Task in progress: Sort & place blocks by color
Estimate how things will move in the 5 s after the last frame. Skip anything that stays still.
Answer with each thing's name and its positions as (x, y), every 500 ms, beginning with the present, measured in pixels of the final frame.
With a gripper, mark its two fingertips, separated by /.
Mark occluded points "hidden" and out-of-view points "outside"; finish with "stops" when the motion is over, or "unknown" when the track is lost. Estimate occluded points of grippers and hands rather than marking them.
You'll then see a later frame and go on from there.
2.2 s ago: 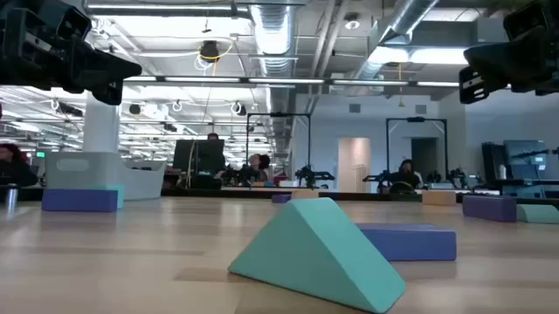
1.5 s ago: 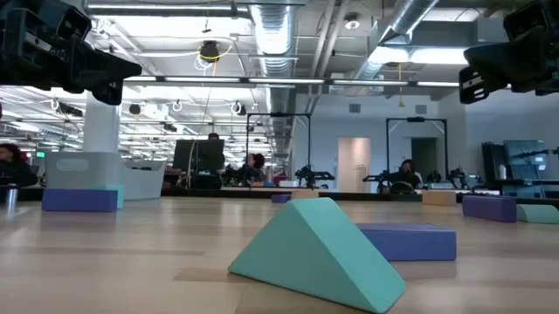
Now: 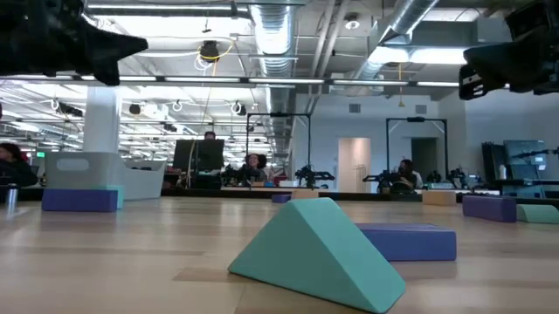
purple rectangular block: (79, 200) (79, 200) (79, 200) (79, 200) (79, 200) (79, 200) (79, 200) (79, 200) (81, 190) (89, 168) (121, 152)
robot's left gripper: (149, 47)/(149, 47) (154, 58)/(154, 58) (180, 59)/(180, 58) (211, 73)/(216, 58) (205, 114)/(208, 103) (81, 141)/(68, 132) (83, 145)/(69, 140) (66, 190)/(55, 191) (57, 209)/(51, 210) (77, 160)/(74, 160) (119, 136)/(120, 138)
robot's right gripper: (468, 61)/(462, 63) (453, 44)/(449, 47) (431, 49)/(430, 54) (377, 10)/(376, 21) (363, 37)/(367, 46) (338, 64)/(346, 76) (320, 22)/(329, 46) (322, 21)/(330, 42) (322, 22)/(330, 44) (324, 26)/(333, 47) (325, 32)/(333, 53)

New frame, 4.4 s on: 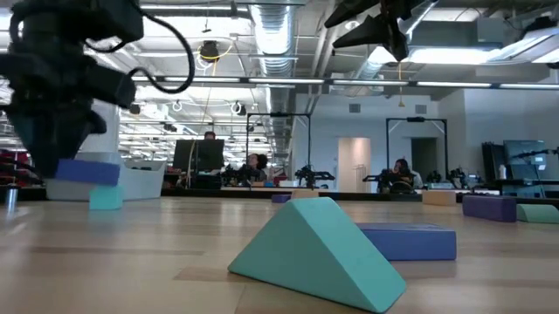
purple rectangular block: (83, 171) (115, 155) (140, 142) hidden hidden hidden hidden hidden hidden hidden hidden
robot's left gripper: (58, 175)/(53, 174) (122, 136)/(123, 137) (115, 150)/(120, 151) (124, 157)/(136, 158) (231, 122)/(242, 115) (264, 165)/(276, 158) (272, 190)/(282, 189) (273, 194)/(282, 193) (276, 192)/(289, 190) (269, 195)/(282, 196) (268, 196)/(271, 196)
robot's right gripper: (324, 26)/(333, 47) (323, 30)/(332, 50) (327, 30)/(336, 52) (355, 26)/(365, 47) (414, 62)/(427, 75) (404, 87)/(421, 97) (385, 92)/(405, 104) (385, 92)/(406, 105) (386, 91)/(407, 104) (388, 91)/(408, 104) (391, 87)/(410, 101)

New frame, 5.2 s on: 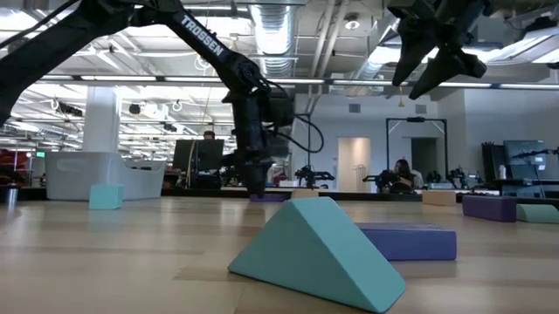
purple rectangular block: (267, 198) (265, 177) (203, 137) hidden hidden hidden hidden hidden hidden hidden hidden
thick purple block: (489, 208) (489, 208) (489, 208) (489, 208) (489, 208) (489, 208) (490, 208) (390, 136) (291, 58) (251, 23) (264, 15)
robot's left gripper: (252, 195)/(257, 195) (249, 170)/(253, 170) (184, 134)/(187, 134) (107, 146)/(115, 149) (137, 145)/(152, 146) (209, 110)/(220, 104) (208, 110)/(219, 105) (214, 111)/(223, 103) (254, 64)/(258, 43) (255, 60)/(257, 39) (255, 37)/(251, 12)
robot's right gripper: (392, 86)/(410, 100) (388, 92)/(406, 103) (386, 93)/(405, 104) (354, 72)/(370, 88) (410, 127)/(430, 134) (457, 187)/(480, 183) (469, 220)/(495, 215) (356, 152)/(361, 155) (282, 48)/(283, 54) (243, 14)/(244, 20) (256, 3)/(257, 9)

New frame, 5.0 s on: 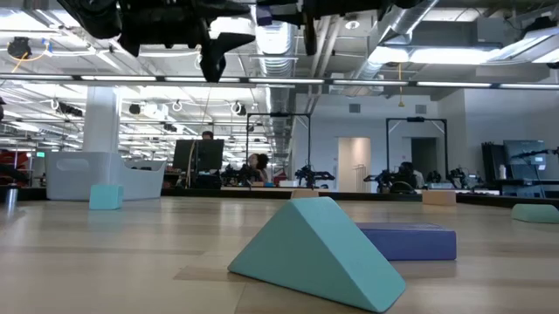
thick purple block: (264, 15) (261, 17) (259, 20) (257, 23) (163, 117) hidden hidden hidden hidden hidden hidden
flat purple block: (400, 242) (400, 242) (400, 242) (400, 242) (400, 242) (400, 242) (400, 242) (400, 242) (400, 242) (400, 242) (390, 230)
robot's left gripper: (255, 37)/(251, 12) (256, 39)/(254, 17) (265, 31)/(263, 12) (263, 34)/(263, 31) (134, 127)/(137, 126) (101, 164)/(114, 164) (151, 124)/(162, 119) (184, 91)/(191, 84) (228, 51)/(231, 38) outside (158, 41)/outside
robot's right gripper: (256, 3)/(257, 9) (251, 9)/(252, 14) (251, 3)/(251, 8) (251, 3)/(254, 18) (277, 31)/(284, 49) (273, 25)/(279, 42) (357, 101)/(365, 107) (369, 97)/(376, 111) (380, 106)/(378, 130) (441, 139)/(415, 161) (418, 258)/(386, 240)

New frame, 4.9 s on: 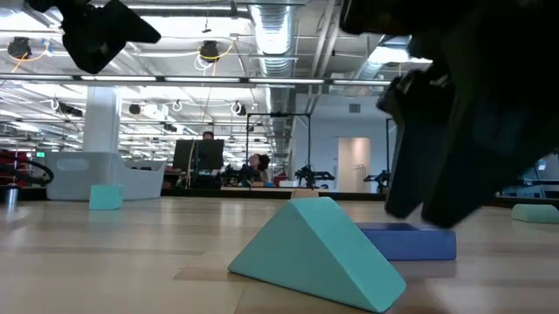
flat purple block: (400, 242) (351, 183) (302, 125) (268, 81) (255, 60) (246, 54) (242, 72) (238, 89) (193, 118) (139, 151) (129, 139)
robot's left gripper: (159, 39)/outside (156, 56)/(146, 2) (188, 96)/(208, 49) (227, 84)/(244, 41) (227, 70)/(240, 37) (235, 46)/(239, 32) (231, 48)/(235, 37) (231, 68)/(233, 64) (161, 114)/(163, 113) (130, 142)/(132, 141) (128, 124)/(130, 124)
robot's right gripper: (435, 233)/(396, 223) (390, 262)/(376, 253) (292, 107)/(295, 110) (257, 70)/(261, 73) (254, 60)/(258, 63) (250, 54)/(254, 57) (251, 57)/(255, 60) (262, 67)/(270, 73) (310, 51)/(323, 65) (337, 108)/(350, 129) (333, 80)/(345, 102)

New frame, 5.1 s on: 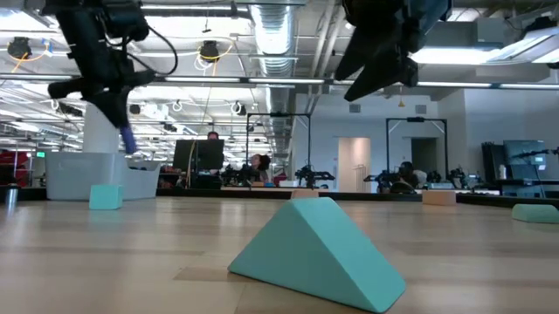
orange block: (438, 198) (438, 198) (438, 198) (438, 198) (438, 198) (438, 198) (438, 198) (439, 198) (397, 174) (337, 116) (296, 86)
robot's left gripper: (118, 127)/(121, 127) (101, 159)/(113, 161) (157, 105)/(177, 98) (232, 77)/(244, 63) (219, 45)/(229, 30) (229, 85)/(237, 70) (246, 94)/(258, 80) (247, 95)/(259, 81) (245, 101)/(256, 87) (259, 96)/(274, 66) (287, 95)/(299, 54)
robot's right gripper: (337, 81)/(347, 101) (389, 74)/(392, 86) (427, 129)/(438, 138) (403, 127)/(414, 142) (363, 93)/(378, 115) (402, 142)/(416, 142) (429, 186)/(449, 180) (438, 205)/(456, 200) (394, 172)/(400, 173) (330, 105)/(333, 106) (288, 91)/(292, 90)

